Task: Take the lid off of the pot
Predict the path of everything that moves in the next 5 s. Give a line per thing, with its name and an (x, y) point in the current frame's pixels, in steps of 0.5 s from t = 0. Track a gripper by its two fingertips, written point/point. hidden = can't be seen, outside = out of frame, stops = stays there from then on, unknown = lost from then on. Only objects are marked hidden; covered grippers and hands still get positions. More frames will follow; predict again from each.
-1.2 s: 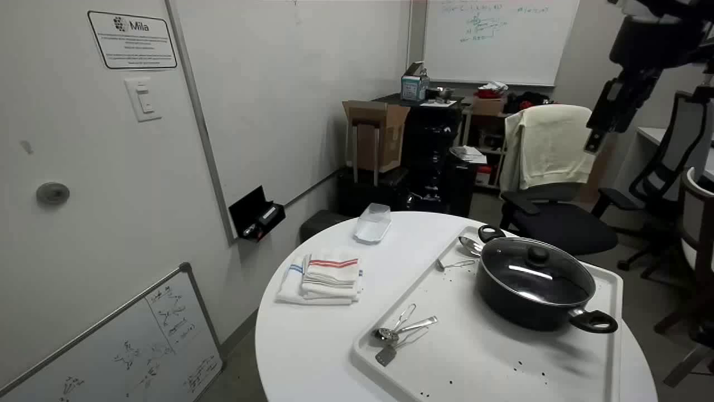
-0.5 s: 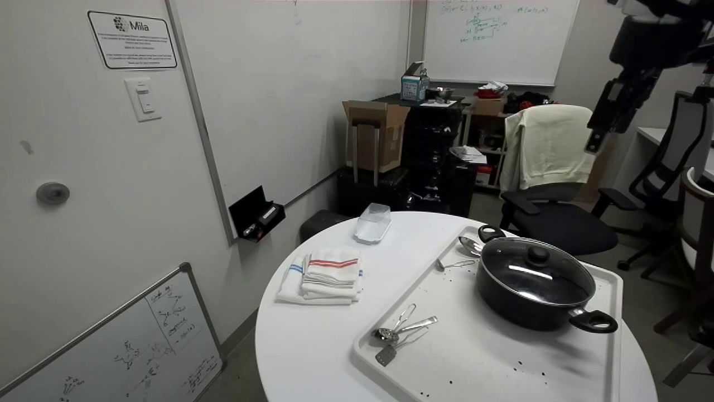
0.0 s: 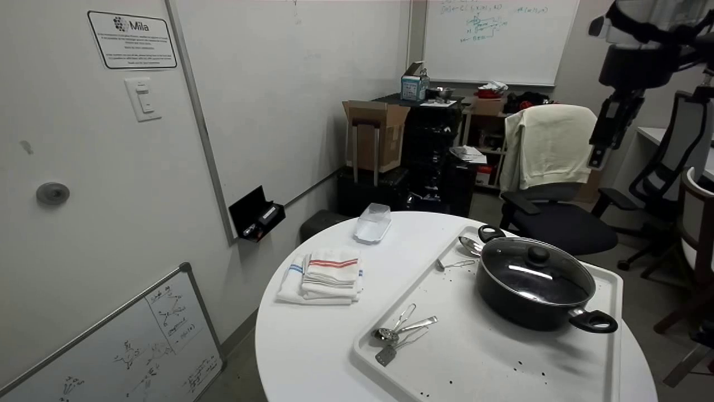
gripper: (608, 148)/(592, 167) (599, 169)/(586, 187) (573, 189)/(562, 207) (560, 207)/(549, 223) (557, 221)/(545, 237) (552, 234)/(539, 250) (547, 244)/(534, 260) (543, 248)/(532, 261) (540, 250)/(533, 259) (539, 247)/(533, 255) (540, 238)/(534, 248)

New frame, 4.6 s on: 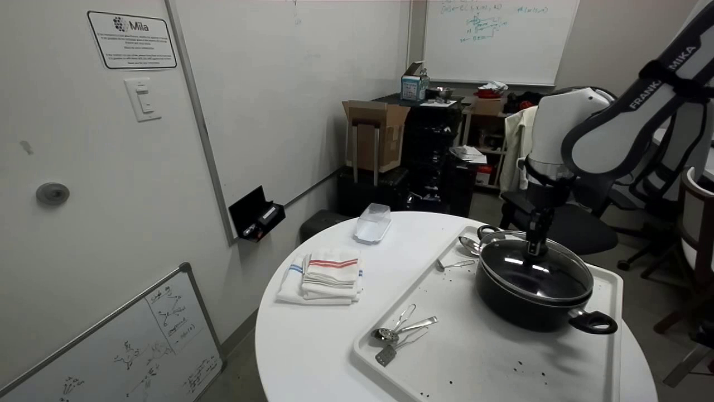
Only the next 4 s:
glass pot lid with black knob: (535, 262) (536, 261) (532, 279) (514, 309) (500, 340) (495, 355) (492, 365) (493, 371) (493, 372)
gripper: (539, 244)/(533, 253) (540, 239)/(535, 249) (530, 254)/(529, 267) (509, 278)/(513, 295) (493, 308)/(499, 329) (489, 325)/(496, 348) (485, 336)/(492, 357) (488, 346)/(495, 368) (486, 334)/(496, 370)

